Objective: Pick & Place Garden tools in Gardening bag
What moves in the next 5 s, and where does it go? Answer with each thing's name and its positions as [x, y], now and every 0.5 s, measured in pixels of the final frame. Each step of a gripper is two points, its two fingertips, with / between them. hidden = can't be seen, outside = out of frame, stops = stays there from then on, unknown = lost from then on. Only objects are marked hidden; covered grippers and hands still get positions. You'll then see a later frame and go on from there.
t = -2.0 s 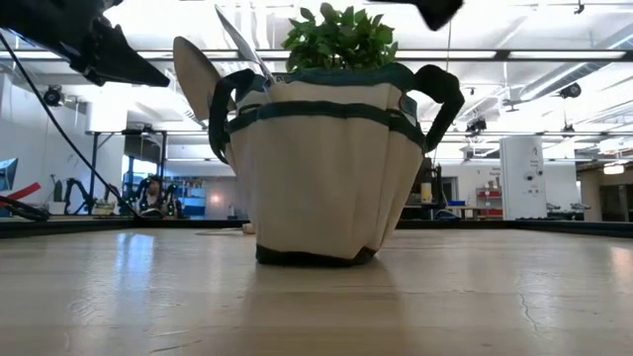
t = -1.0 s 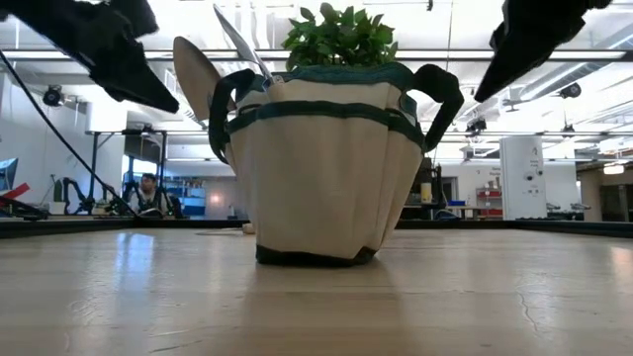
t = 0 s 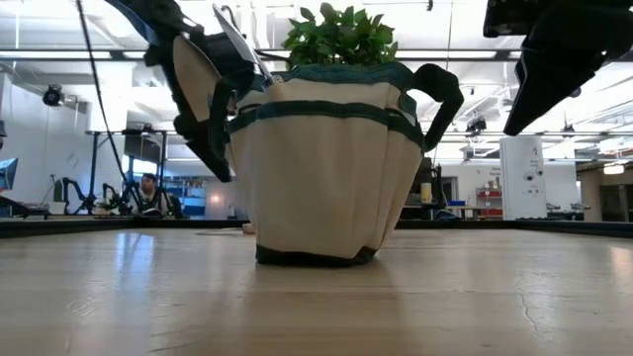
steel trowel with wooden handle: [245, 230] [245, 230] [245, 230] [245, 229] [246, 229] [246, 229] hidden [252, 135] [258, 81] [257, 39] [273, 23]
robot's left gripper: [225, 176]/[222, 176] [250, 187]/[248, 187] [247, 212]/[247, 212] [251, 228]/[251, 228] [250, 231]/[250, 232] [250, 230]/[250, 230] [250, 188]/[250, 188] [248, 139]/[248, 136] [260, 78]/[258, 72] outside outside
robot's right gripper: [509, 133]/[508, 133] [510, 130]/[508, 130] [499, 123]/[499, 124] [498, 123]/[498, 124] [498, 123]/[498, 124] [494, 122]/[495, 122] [494, 122]/[495, 122] [494, 122]/[495, 122] [487, 118]/[489, 120] [480, 114]/[482, 116] [475, 111]/[478, 113]

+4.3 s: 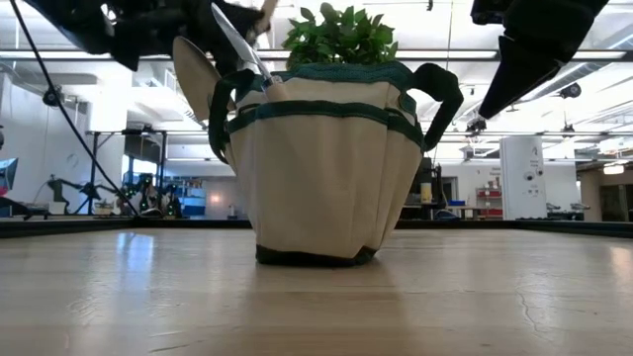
steel trowel with wooden handle: [251, 45] [266, 30] [282, 14] [296, 1] [315, 4] [320, 3] [321, 3] [330, 4] [406, 1] [475, 0] [462, 8]
robot's left gripper: [266, 28]/[262, 21] outside outside outside outside outside outside outside [306, 20]/outside [264, 38]/[265, 14] [252, 43]/[256, 22]
robot's right gripper: [481, 115]/[484, 117] [477, 112]/[480, 114] [471, 109]/[475, 111] [467, 104]/[471, 107] outside outside outside outside outside outside outside

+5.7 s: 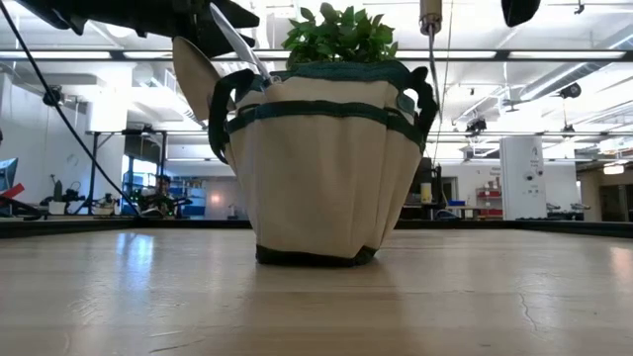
beige and green canvas garden bag: [324, 162] [324, 162] [313, 164] [310, 164] [308, 164] [307, 164] [305, 164] [306, 165] [308, 167] [310, 169] [321, 167]
steel trowel with wooden handle: [431, 42] [407, 28] [396, 71] [394, 77] [393, 76] [390, 77] [387, 77] [383, 94] [379, 116] [378, 129] [391, 116]
shiny narrow trowel: [278, 96] [277, 96] [286, 98] [289, 100] [297, 101] [306, 102] [315, 103] [299, 103] [276, 104] [262, 103] [267, 98]
robot's left gripper: [252, 41]/[256, 22] [252, 41]/[256, 22] [252, 40]/[256, 21] [252, 38]/[256, 20] [252, 24]/[257, 4] [252, 34]/[257, 13] [251, 37]/[257, 17] stops
robot's right gripper: outside outside outside/[377, 4] outside outside outside/[385, 2] [380, 0]/[384, 5] [362, 25]/[366, 30] [349, 47]/[353, 53] [349, 65]/[352, 70] [359, 8]/[361, 17]

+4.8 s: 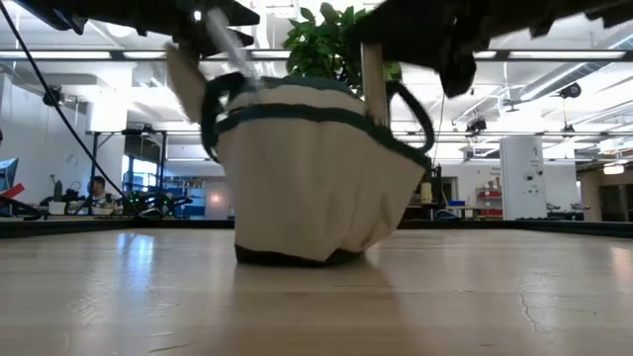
beige and green canvas garden bag: [313, 169] [333, 163] [341, 166] [340, 166] [342, 165] [349, 166] stops
steel trowel with wooden handle: [379, 129] [409, 97] [422, 118] [426, 119] [427, 124] [425, 139] [432, 140] [445, 131] [453, 126] stops
wide-bladed trowel: [213, 135] [228, 131] [238, 124] [243, 119] stops
shiny narrow trowel: [261, 102] [277, 91] [322, 94] [342, 96] [350, 95] [349, 94] [346, 94] [342, 94] stops
robot's left gripper: [251, 39]/[256, 19] [251, 40]/[256, 21] [251, 39]/[256, 22] [249, 41]/[256, 26] [249, 42]/[256, 28] [249, 42]/[256, 28] [249, 42]/[256, 28] [249, 42]/[256, 27] [249, 45]/[251, 25] [241, 49]/[242, 31] [238, 54]/[239, 36]
robot's right gripper: [348, 42]/[351, 49] outside [386, 20]/[389, 26] [389, 42]/[394, 47] [399, 43]/[403, 47] [393, 60]/[397, 64] [382, 46]/[394, 62] outside/[399, 24] outside outside outside

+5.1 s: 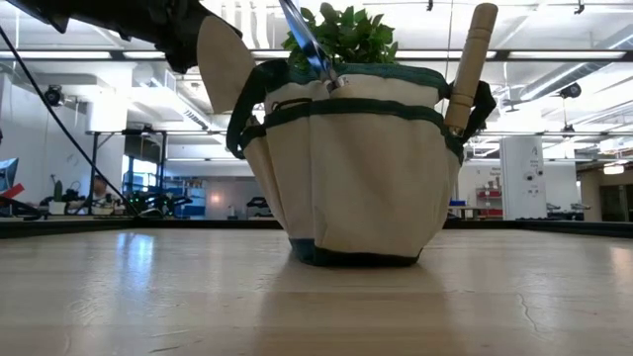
hand rake with wooden handle: hidden hidden hidden hidden hidden hidden [574, 49] hidden hidden [421, 1] [351, 11]
robot's left gripper: [238, 54]/[239, 37] [237, 57]/[238, 42] [237, 59]/[237, 44] [238, 60]/[239, 45] [239, 65]/[241, 49] stops
robot's right gripper: outside outside outside outside outside outside [541, 52]/[543, 59] outside outside outside outside/[326, 0]

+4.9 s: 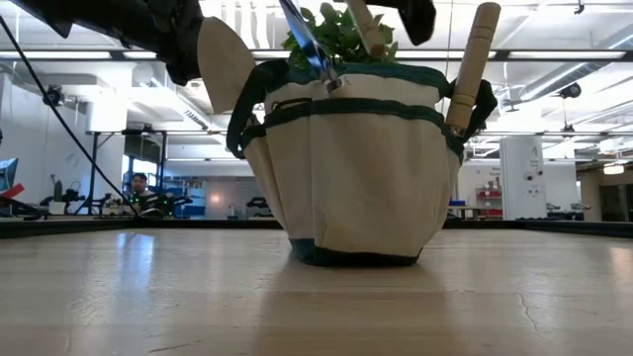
beige and green canvas garden bag: [352, 163] [352, 163] [363, 163] [373, 163] [365, 163] stops
steel trowel with wooden handle: [453, 126] [453, 126] [472, 134] [492, 142] [483, 133] stops
hand rake with wooden handle: [354, 4] [339, 42] hidden hidden hidden hidden hidden hidden hidden hidden hidden
wide-bladed trowel: [247, 123] [247, 123] [264, 118] [280, 113] [266, 118] [261, 121] stops
shiny narrow trowel: [339, 94] [339, 94] [353, 92] [367, 90] [357, 93] stops
robot's left gripper: [239, 68]/[242, 51] [239, 68]/[242, 50] [239, 68]/[242, 51] [241, 67]/[243, 49] [241, 66]/[243, 49] [241, 66]/[243, 50] [236, 69]/[235, 52] [177, 84]/[158, 65] [100, 104]/[48, 90] outside outside
robot's right gripper: outside [322, 41]/[325, 47] [342, 85]/[345, 91] [348, 145]/[352, 149] [340, 110]/[354, 130] [341, 57]/[351, 78] [377, 28]/[377, 29] [430, 13]/[430, 13] [469, 44]/[469, 44] [481, 63]/[481, 63] [479, 60]/[479, 60]

